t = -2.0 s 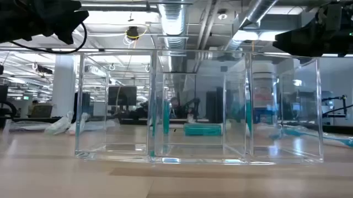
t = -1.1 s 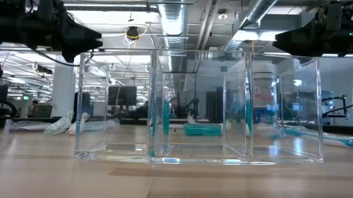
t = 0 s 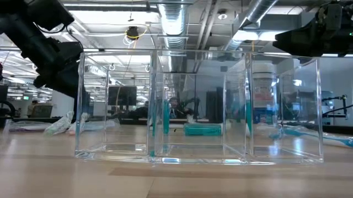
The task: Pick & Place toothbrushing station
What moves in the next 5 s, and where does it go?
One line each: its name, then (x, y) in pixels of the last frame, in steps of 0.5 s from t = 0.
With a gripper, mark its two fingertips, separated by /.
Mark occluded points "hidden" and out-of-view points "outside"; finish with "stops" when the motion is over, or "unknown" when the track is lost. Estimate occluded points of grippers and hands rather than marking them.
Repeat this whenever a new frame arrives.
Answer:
green toothbrush in clear wrapper: (60, 125) (60, 125) (60, 124) (60, 124) (59, 124) (58, 123) (57, 121) (65, 115) (88, 98) (102, 70) (124, 46)
robot's left gripper: (80, 98)/(85, 95) (73, 104)/(81, 101) (67, 111)/(77, 108) (67, 113)/(77, 110) (68, 116)/(76, 114) (74, 114)/(78, 112) (77, 112)/(77, 112) (90, 97)/(90, 97) (111, 67)/(111, 67) (117, 34)/(117, 34) (130, 12)/(130, 12)
robot's right gripper: (276, 39)/(274, 45) (276, 39)/(274, 45) (276, 39)/(274, 45) (276, 39)/(274, 45) (276, 40)/(274, 45) (276, 39)/(274, 45) (276, 40)/(274, 45) (276, 39)/(274, 44) (276, 39)/(274, 46) (275, 37)/(272, 44) (266, 32)/(263, 40)

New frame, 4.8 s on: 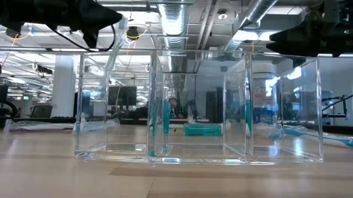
green toothbrush in clear wrapper: (115, 51) (138, 40) (163, 32) (172, 30) (172, 30) (171, 30) (171, 30) (171, 31) (178, 27) (190, 20) (202, 14)
robot's left gripper: (123, 17)/(123, 17) (143, 2)/(143, 2) outside outside outside outside outside outside outside (165, 1)/outside (165, 1)/outside
robot's right gripper: (270, 37)/(268, 44) (255, 29)/(253, 36) (219, 26)/(218, 34) (194, 22)/(193, 31) (184, 9)/(183, 19) (170, 15)/(170, 25) (166, 13)/(165, 21) (166, 16)/(166, 17) (166, 20)/(166, 20) (179, 2)/(179, 2) outside

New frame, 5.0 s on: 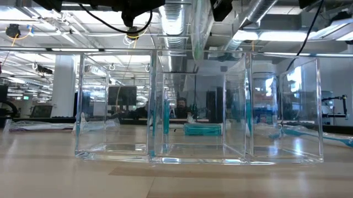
green toothbrush in clear wrapper: (202, 14) (227, 14) (253, 14) (262, 17) (267, 22) (265, 31) (260, 44) (260, 50) (251, 55) (241, 60) (236, 63)
robot's right gripper: outside outside outside outside outside outside outside/(242, 3) (247, 3)/(242, 12) (252, 13)/(246, 22) (256, 36)/(253, 42) (263, 83)/(263, 87)

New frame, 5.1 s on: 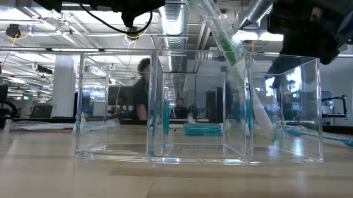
blue toothbrush in clear wrapper: (309, 135) (309, 135) (309, 135) (309, 135) (309, 135) (307, 134) (288, 122) (259, 96) (232, 65) (218, 44) (208, 26)
teal mouthwash bottle with white cap: (207, 129) (207, 129) (207, 129) (207, 129) (207, 129) (203, 129) (198, 129) stops
robot's right gripper: (264, 91)/(265, 94) (296, 118)/(297, 121) (315, 127)/(315, 129) (323, 131)/(324, 133) (321, 146)/(323, 147) (318, 146)/(318, 146) (304, 132)/(304, 132) (271, 106)/(271, 106) (233, 74)/(233, 74) (217, 38)/(217, 38) (199, 18)/(199, 18)

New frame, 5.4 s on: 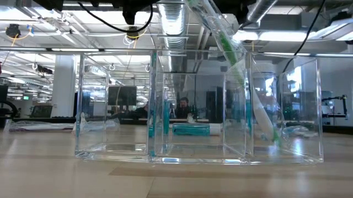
blue toothbrush in clear wrapper: (200, 12) (193, 5) (190, 3) (190, 3) (184, 6) (172, 12) (154, 6) (139, 9) (134, 22) (131, 36) (126, 47)
robot's right gripper: (194, 12)/(194, 13) (190, 12)/(190, 12) (190, 12)/(190, 13) (190, 13)/(190, 14) (190, 16)/(191, 18) (195, 27)/(196, 30) (197, 31)/(198, 33) (196, 34)/(197, 35) stops

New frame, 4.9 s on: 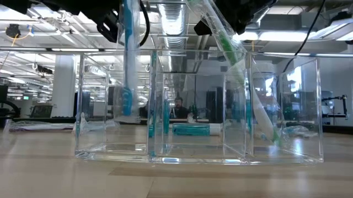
blue toothbrush in clear wrapper: (129, 47) (121, 47) (116, 48) (111, 56) (109, 69) (111, 70) (125, 88) stops
robot's left gripper: outside outside outside outside outside outside outside (117, 32)/(115, 19) (106, 52)/(107, 41) (94, 73)/(98, 64) (85, 95)/(92, 89)
robot's right gripper: (196, 34)/(197, 36) (197, 36)/(198, 37) (197, 36)/(198, 37) (196, 38)/(197, 40) (195, 40)/(197, 42) (195, 40)/(197, 42) (195, 40)/(197, 42) (196, 41)/(197, 42) (196, 41)/(197, 42) (198, 45)/(200, 46) (199, 46)/(200, 47)

